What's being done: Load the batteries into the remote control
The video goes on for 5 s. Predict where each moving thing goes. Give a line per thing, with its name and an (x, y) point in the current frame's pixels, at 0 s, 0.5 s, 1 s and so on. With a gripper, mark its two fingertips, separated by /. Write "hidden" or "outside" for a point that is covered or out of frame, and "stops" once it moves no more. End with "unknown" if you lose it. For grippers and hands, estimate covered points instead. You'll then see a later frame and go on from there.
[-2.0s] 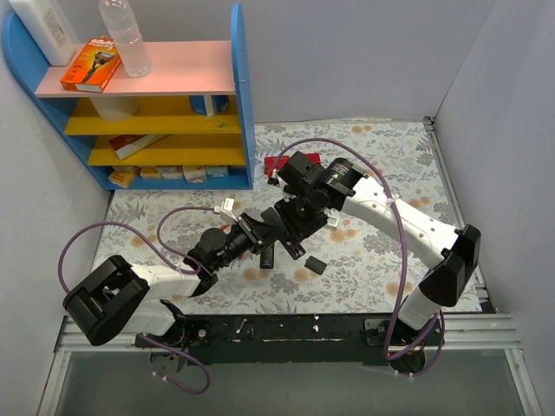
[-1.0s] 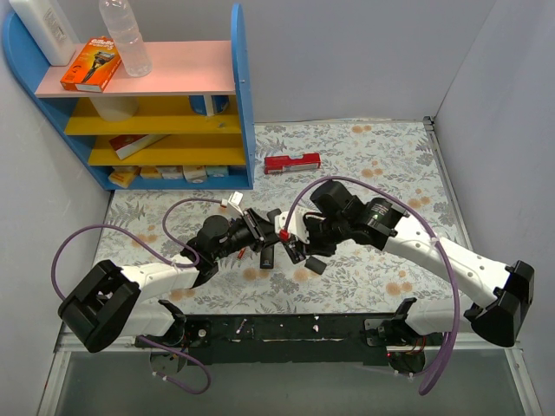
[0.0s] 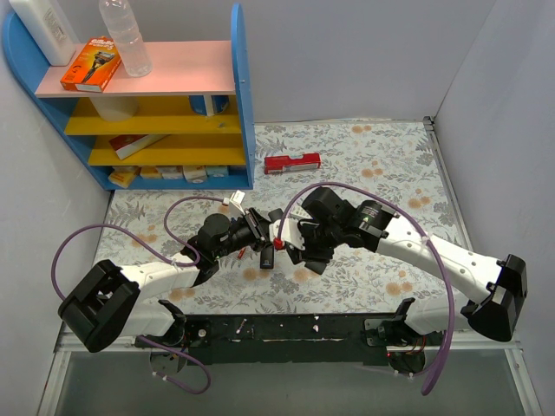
black remote control: (286, 236) (286, 236) (286, 236) (286, 236) (286, 236) (285, 236) (283, 236) (276, 235) (260, 236) (257, 238) (256, 238)
robot's left gripper: (290, 233)/(291, 231) (290, 233)/(291, 231) (290, 233)/(291, 231) (290, 233)/(291, 231) (290, 233)/(292, 231) (289, 233)/(290, 231) (286, 233)/(288, 231) (278, 230)/(280, 229) (260, 233)/(262, 231) (257, 235)/(259, 233) (255, 236)/(258, 234)
robot's right gripper: (304, 261)/(303, 249) (299, 259)/(298, 247) (301, 261)/(300, 251) (302, 263)/(302, 254) (300, 259)/(299, 254) (298, 257)/(298, 257) (294, 254)/(294, 254) (288, 253)/(291, 245) (307, 265)/(319, 252) (315, 276)/(327, 263) (313, 275)/(324, 263)

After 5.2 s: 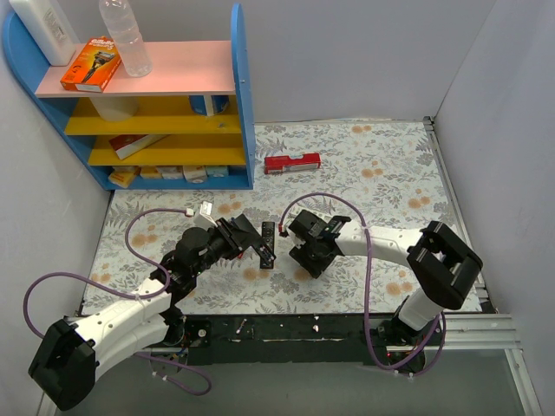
black remote control: (256, 238) (258, 238) (260, 239) (261, 239) (265, 236) (268, 232) (270, 230) stops
robot's left gripper: (256, 236)/(258, 234) (258, 235)/(261, 233) (259, 235)/(262, 233) (261, 235)/(263, 233) (267, 233)/(269, 231) (270, 228)/(272, 226) (271, 226)/(272, 224) stops
robot's right gripper: (312, 275)/(321, 265) (312, 273)/(320, 263) (311, 271)/(318, 263) (307, 261)/(314, 253) (291, 247)/(299, 238) (283, 253)/(291, 245) (282, 252)/(290, 245) (283, 253)/(292, 244) (281, 253)/(291, 243) (275, 251)/(292, 235) (281, 244)/(294, 223)

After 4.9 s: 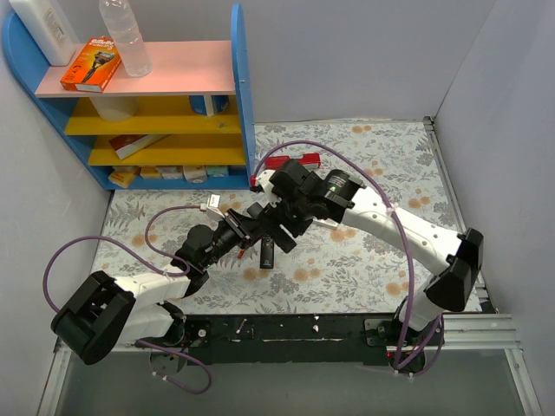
black remote control: (272, 228) (273, 231) (275, 234) (276, 235) (278, 234) (278, 234) (277, 231) (277, 226) (280, 225) (294, 238) (301, 246)
black battery cover: (285, 243) (284, 246) (284, 250) hidden hidden hidden hidden hidden hidden (302, 258) (304, 260)
robot's left gripper: (273, 224)/(274, 221) (275, 227)/(276, 225) (278, 230)/(278, 228) (278, 230)/(279, 229) (280, 230)/(281, 229) (280, 231)/(281, 229) (279, 228)/(280, 226) (279, 223)/(280, 221) (280, 218)/(283, 217) (297, 226)/(302, 226) (289, 252)/(308, 249)
robot's right gripper: (277, 244)/(293, 224) (296, 257)/(295, 234) (291, 259)/(286, 236) (291, 264)/(285, 241) (291, 265)/(285, 242) (292, 262)/(287, 241) (289, 257)/(287, 240) (287, 251)/(285, 234) (285, 258)/(286, 229) (317, 234)/(343, 215) (341, 225)/(373, 221)

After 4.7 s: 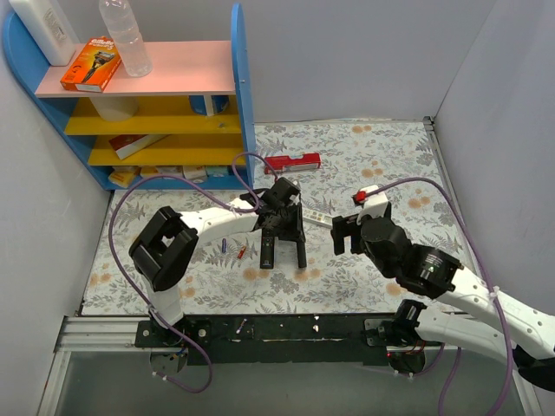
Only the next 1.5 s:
robot's left gripper: (299, 240)/(305, 239) (274, 245)/(302, 238) (199, 180)/(229, 167) (124, 180)/(152, 163)
robot's right gripper: (333, 230)/(363, 220) (346, 222)/(378, 219) (356, 204)/(390, 202) (354, 194)/(389, 191)

